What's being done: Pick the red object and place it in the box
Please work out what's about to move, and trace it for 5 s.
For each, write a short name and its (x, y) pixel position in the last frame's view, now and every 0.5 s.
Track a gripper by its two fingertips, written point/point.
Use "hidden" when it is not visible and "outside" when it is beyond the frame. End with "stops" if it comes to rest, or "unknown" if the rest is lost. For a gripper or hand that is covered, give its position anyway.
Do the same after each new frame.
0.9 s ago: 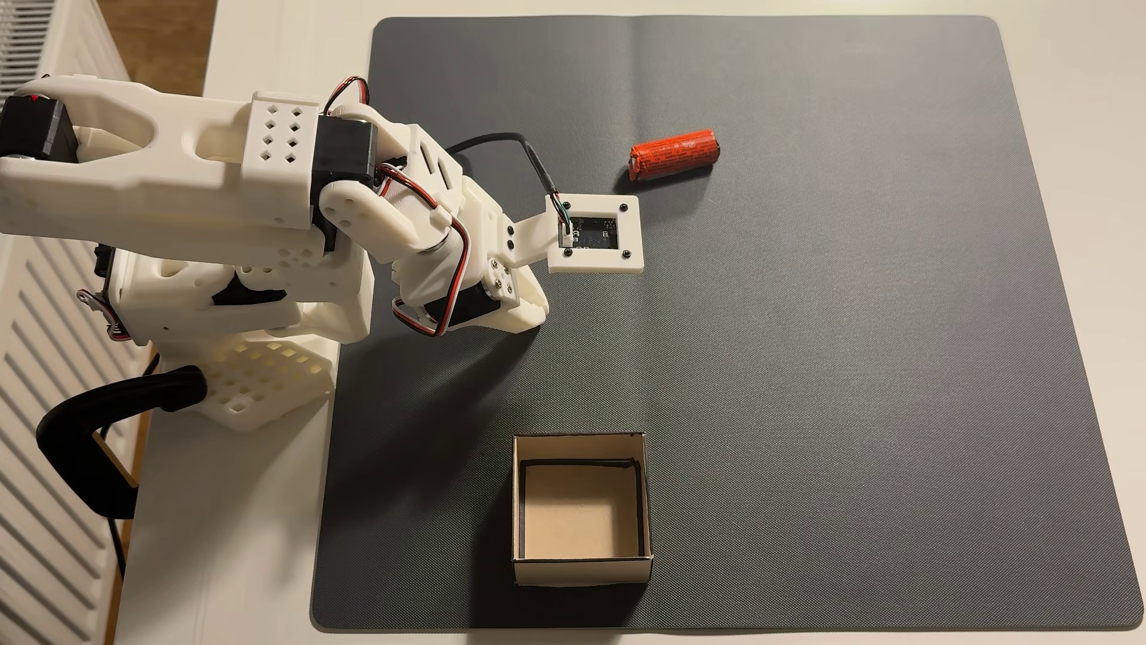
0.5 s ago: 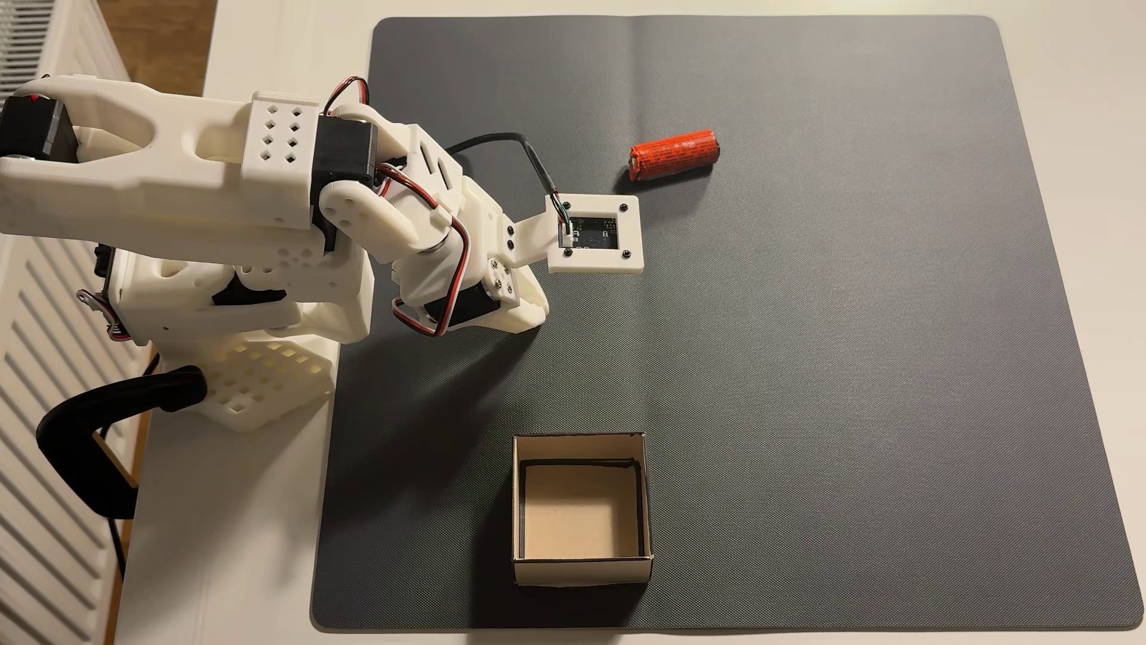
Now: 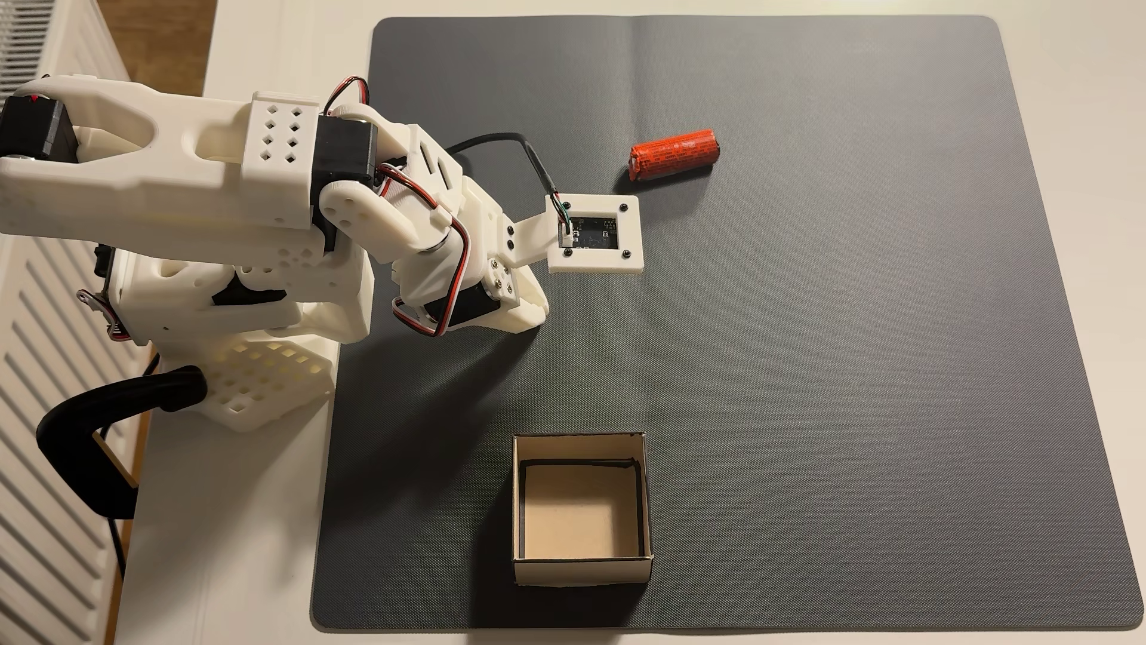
red cylindrical battery: (673, 156) (673, 156) (673, 156) (673, 156) (673, 156) (674, 156) (675, 156) (675, 156) (665, 150) (658, 222) (632, 329)
gripper: (577, 326)/(577, 326) (577, 326)/(577, 326) (643, 285)/(643, 285) (652, 69)/(652, 70) (645, 79)/(645, 79) (703, 100)/(666, 125) (706, 134)/(664, 155) (712, 147)/(675, 165) (713, 153)/(699, 160) (755, 133)/(741, 146) (654, 369)/(642, 378)

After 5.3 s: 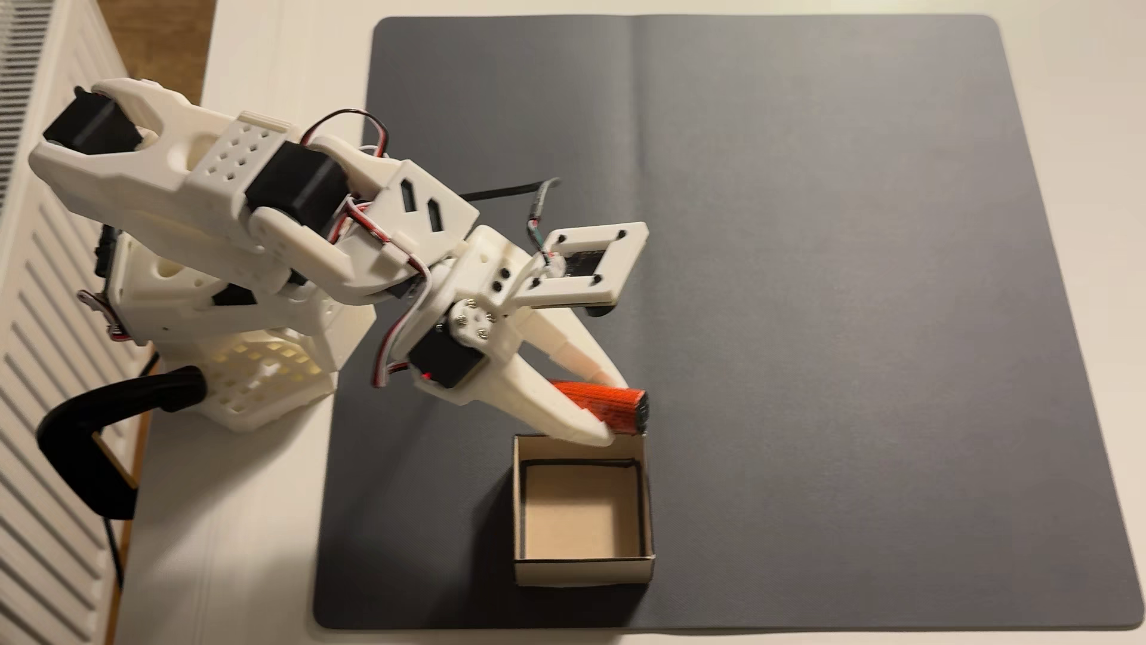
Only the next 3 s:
red cylindrical battery: (596, 407) (605, 425) (614, 444) (620, 455) stops
gripper: (630, 412)/(619, 419) (629, 418)/(612, 429) (655, 358)/(642, 368) (628, 245)/(628, 246) (589, 340)/(589, 340) (546, 356)/(546, 356) (548, 327)/(548, 327)

